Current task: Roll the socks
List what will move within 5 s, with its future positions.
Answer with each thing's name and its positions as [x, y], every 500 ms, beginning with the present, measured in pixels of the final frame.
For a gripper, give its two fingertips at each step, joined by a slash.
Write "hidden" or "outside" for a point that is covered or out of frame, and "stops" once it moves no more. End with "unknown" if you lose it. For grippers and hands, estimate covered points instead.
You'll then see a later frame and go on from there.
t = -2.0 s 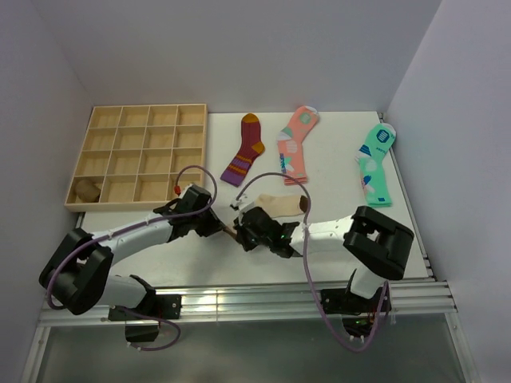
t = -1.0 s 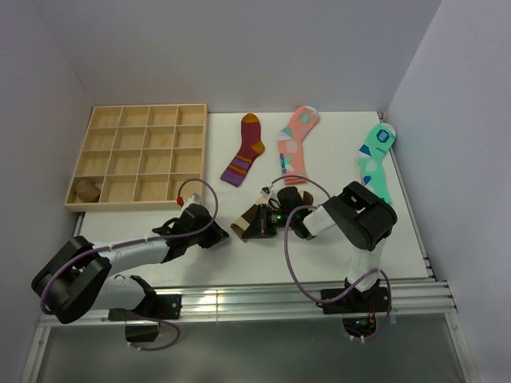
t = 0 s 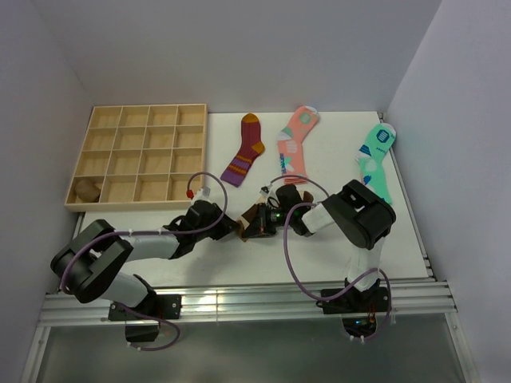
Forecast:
robot's right gripper: [243, 235]/[243, 235] [243, 235]/[243, 235] [243, 235]/[243, 235] [250, 229]/[254, 230] [246, 235]/[250, 233] [242, 234]/[244, 232] [243, 235]/[248, 231] [242, 236]/[249, 230] [245, 236]/[252, 231] [243, 235]/[247, 231] [240, 236]/[240, 236]

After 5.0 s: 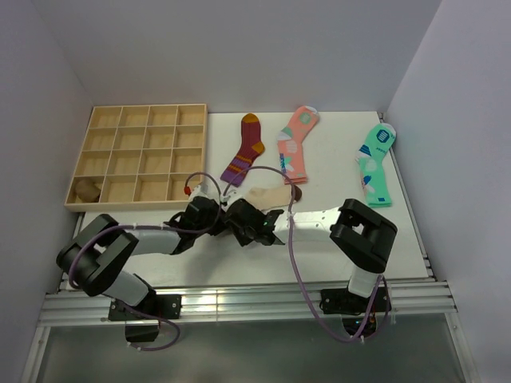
robot's left gripper: [233, 221]/[235, 220] [213, 217]/[226, 206] [217, 234]/[230, 224] [223, 232]/[230, 226] [227, 229]/[228, 228] [224, 230]/[226, 229] [224, 230]/[226, 229] [223, 227]/[225, 226] [223, 224]/[224, 223] [216, 230]/[222, 225] [209, 236]/[221, 225]
robot's right gripper: [239, 237]/[239, 237] [238, 241]/[238, 241] [240, 241]/[240, 241] [240, 241]/[240, 241] [241, 238]/[244, 237] [235, 236]/[240, 232] [232, 241]/[237, 236] [229, 241]/[234, 236] [229, 236]/[231, 234] [231, 237]/[231, 237] [235, 241]/[235, 241]

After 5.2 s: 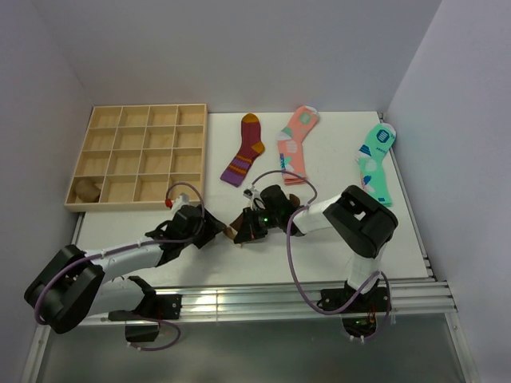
robot's left gripper: [214, 234]/[225, 225] [223, 232]/[228, 228] [225, 231]/[226, 231] [224, 233]/[225, 232] [224, 233]/[225, 232] [224, 233]/[225, 233] [224, 233]/[225, 233] [222, 233]/[223, 233] [223, 233]/[223, 232] [223, 233]/[223, 232] [218, 230]/[219, 229]

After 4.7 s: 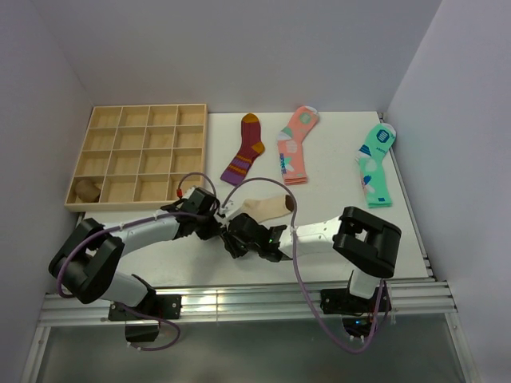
robot's left gripper: [220, 231]/[221, 231] [218, 229]/[218, 229] [208, 233]/[219, 225] [210, 236]/[222, 227] [216, 238]/[227, 229] [223, 233]/[227, 230] stops
robot's right gripper: [227, 247]/[233, 242] [228, 240]/[228, 240] [234, 241]/[234, 241] [236, 240]/[236, 240] [237, 240]/[237, 240] [237, 240]/[237, 240] [239, 229]/[243, 227] [238, 234]/[241, 232] [236, 237]/[239, 234] [237, 239]/[241, 235] [234, 242]/[241, 236]

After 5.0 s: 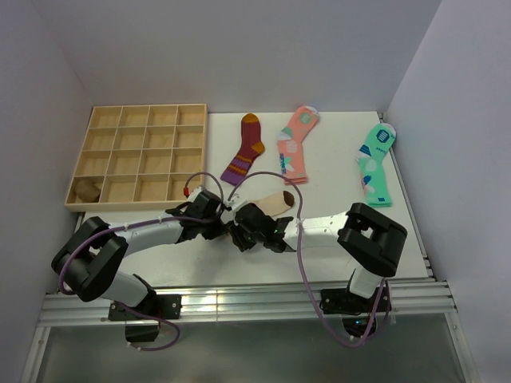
beige and brown sock: [261, 211] [261, 215] [259, 219] [259, 220] [259, 220] [261, 221] [262, 222] stops
robot's left gripper: [225, 231]/[227, 230] [224, 231]/[226, 230] [209, 234]/[223, 224] [212, 239]/[225, 228] [224, 234]/[228, 230] [225, 234]/[226, 233] [224, 234]/[226, 233] [224, 234]/[226, 234] [223, 233]/[224, 232] [212, 239]/[228, 227] [218, 240]/[233, 230]
robot's right gripper: [234, 242]/[241, 236] [231, 243]/[236, 239] [232, 242]/[232, 242] [235, 245]/[235, 245] [236, 245]/[236, 245] [238, 241]/[244, 239] [234, 247]/[240, 242] [231, 252]/[238, 246] [234, 244]/[234, 244] [238, 243]/[238, 243] [244, 246]/[244, 246]

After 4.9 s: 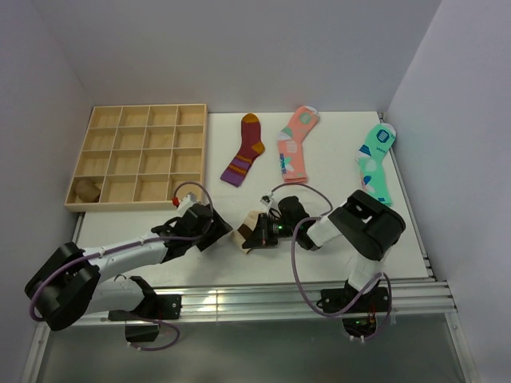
robot's left gripper: [216, 238]/[230, 227] [224, 238]/[237, 230] [230, 239]/[240, 232] [237, 234]/[238, 233] [234, 235]/[235, 234] [233, 236]/[234, 235] [228, 234]/[230, 233] [216, 237]/[228, 229] [213, 241]/[229, 229] [228, 240]/[240, 232] [240, 235]/[241, 235]
robot's right gripper: [244, 246]/[244, 246] [245, 246]/[245, 246] [245, 246]/[245, 246] [244, 242]/[248, 243] [243, 240]/[249, 237] [239, 246]/[245, 242] [234, 247]/[241, 242] [233, 244]/[234, 243] [241, 244]/[241, 244] [246, 245]/[246, 245] [247, 244]/[249, 244]

